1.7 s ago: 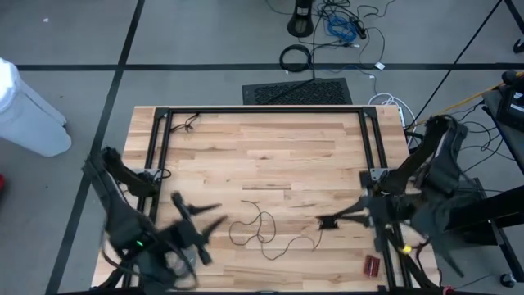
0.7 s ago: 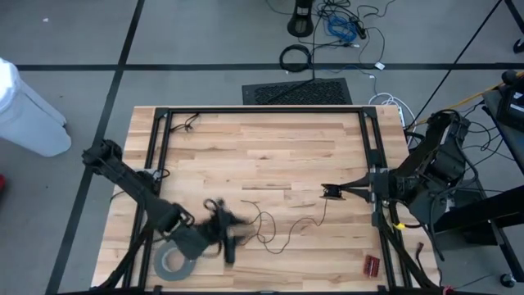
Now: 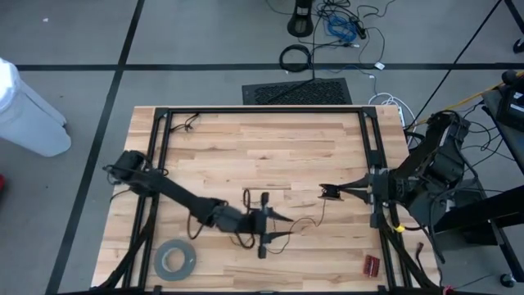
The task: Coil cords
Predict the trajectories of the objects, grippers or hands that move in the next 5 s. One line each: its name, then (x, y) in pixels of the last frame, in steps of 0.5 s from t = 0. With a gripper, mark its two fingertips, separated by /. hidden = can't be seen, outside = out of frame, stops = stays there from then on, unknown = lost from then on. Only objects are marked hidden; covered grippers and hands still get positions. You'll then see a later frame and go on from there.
black wire spool: (331, 193) (329, 195) (327, 196) (326, 193) (325, 191) (324, 198) (322, 204) (320, 209) (307, 208) (289, 204) (278, 201)
thin black cord: (271, 228) (270, 228) (270, 228) (270, 227) (269, 227) (267, 226) (265, 222) stops
robot's left gripper: (293, 221)/(292, 232) (309, 215)/(307, 233) (317, 216)/(316, 233) (317, 219)/(317, 232) (317, 217)/(317, 223) (311, 210)/(311, 210) (292, 205)/(292, 205) (267, 218)/(267, 218) (266, 221)/(266, 221) (274, 213)/(274, 213) (286, 218)/(286, 218)
robot's right gripper: (339, 187)/(339, 187) (336, 190)/(336, 190) (335, 191)/(335, 191) (335, 189)/(335, 189) (333, 187)/(333, 187) (332, 193)/(332, 193) (331, 197)/(331, 197) (328, 203)/(328, 203) (316, 199)/(316, 199) (296, 204)/(296, 204) (283, 195)/(283, 195)

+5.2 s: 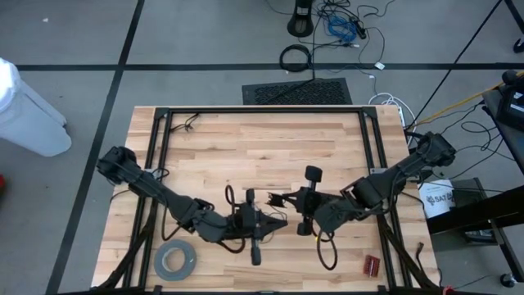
black wire spool: (277, 200) (276, 202) (276, 204) (278, 208) (285, 215) (297, 223) (304, 226) (304, 221) (303, 216) stops
robot's left gripper: (287, 221)/(287, 221) (293, 223)/(293, 223) (291, 221)/(291, 221) (287, 225)/(289, 231) (270, 235)/(272, 241) (294, 256)/(296, 268) (299, 234)/(302, 245) (303, 236)/(306, 247) (302, 229)/(305, 239) (302, 232)/(302, 233) (297, 252)/(298, 255)
robot's right gripper: (283, 195)/(283, 195) (283, 198)/(283, 198) (283, 199)/(283, 199) (283, 200)/(283, 200) (291, 216)/(291, 216) (306, 224)/(306, 224) (311, 220)/(311, 220) (310, 211)/(310, 211) stops

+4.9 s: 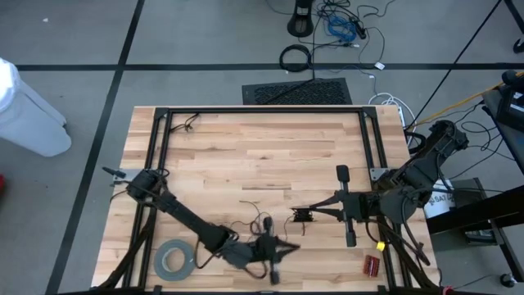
black wire spool: (303, 216) (302, 215) (302, 214) (301, 214) (299, 214) (297, 215) (282, 209) (263, 206) (263, 200) stops
robot's left gripper: (299, 246)/(300, 247) (296, 231)/(299, 245) (299, 224)/(303, 242) (303, 230)/(303, 233) (287, 227)/(287, 227) (255, 238)/(255, 238) (254, 221)/(254, 221) (262, 222)/(262, 222) (259, 218)/(259, 219) (279, 222)/(279, 222) (284, 225)/(285, 228)
robot's right gripper: (310, 208)/(310, 208) (310, 208)/(310, 208) (309, 206)/(309, 206) (309, 206)/(309, 206) (309, 206)/(309, 206) (308, 209)/(308, 209) (290, 203)/(290, 203) (270, 199)/(270, 199) stops

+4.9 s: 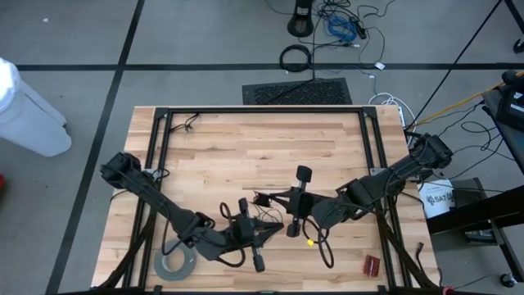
black wire spool: (263, 200) (263, 202) (263, 204) (264, 210) (266, 217) (267, 221) (267, 220) (262, 208) (257, 196) (258, 201) (259, 206)
robot's left gripper: (283, 224)/(284, 226) (283, 219)/(287, 231) (283, 220)/(287, 233) (284, 221)/(288, 236) (271, 229)/(274, 241) (258, 241)/(258, 242) (244, 235)/(244, 235) (245, 217)/(245, 217) (265, 204)/(265, 205) (280, 215)/(280, 215) (282, 218)/(282, 219)
robot's right gripper: (270, 195)/(270, 195) (271, 199)/(271, 199) (270, 198)/(270, 198) (271, 204)/(271, 204) (273, 211)/(273, 211) (273, 215)/(273, 215) (275, 224)/(275, 224) (272, 222)/(272, 222) (266, 193)/(266, 193) (266, 193)/(266, 193) (267, 200)/(267, 200)

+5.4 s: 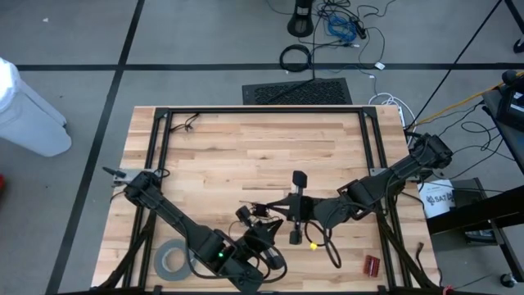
black wire spool: (260, 211) (267, 219) (274, 228) (281, 237) (268, 219) (261, 210) (259, 217) (258, 220) hidden hidden hidden
robot's left gripper: (282, 218)/(282, 219) (279, 224)/(281, 229) (264, 239)/(266, 244) (246, 241)/(246, 241) (270, 218)/(270, 219) (282, 220)/(284, 225) (284, 232)/(287, 251) (283, 230)/(283, 255) (274, 227)/(273, 250) (272, 221)/(269, 248) (267, 213)/(263, 240)
robot's right gripper: (268, 206)/(268, 206) (269, 209)/(269, 209) (276, 212)/(276, 212) (287, 228)/(287, 228) (271, 205)/(271, 205) (269, 204)/(269, 204) (266, 211)/(266, 211) (267, 221)/(267, 221) (265, 221)/(265, 221) (264, 216)/(264, 216) (261, 214)/(261, 214)

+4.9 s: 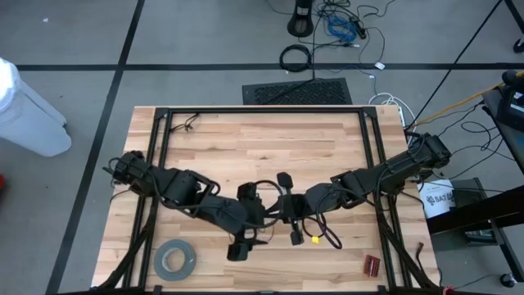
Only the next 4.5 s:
black wire spool: hidden hidden hidden hidden (236, 198) (247, 194) (259, 190) (273, 187) (280, 183) (288, 182)
robot's left gripper: (271, 215)/(267, 242) (256, 210)/(251, 235) (248, 200)/(241, 225) (245, 198)/(238, 223) (238, 179)/(238, 206) (228, 230)/(240, 257) (245, 246)/(259, 270) (255, 234)/(273, 254) (257, 211)/(276, 230) (298, 247)/(311, 277)
robot's right gripper: (261, 216)/(261, 216) (255, 206)/(255, 206) (249, 196)/(249, 196) (242, 195)/(242, 195) (242, 192)/(242, 192) (243, 194)/(243, 194) (259, 185)/(259, 185) (282, 181)/(282, 181) (283, 181)/(283, 181) (305, 174)/(305, 174)

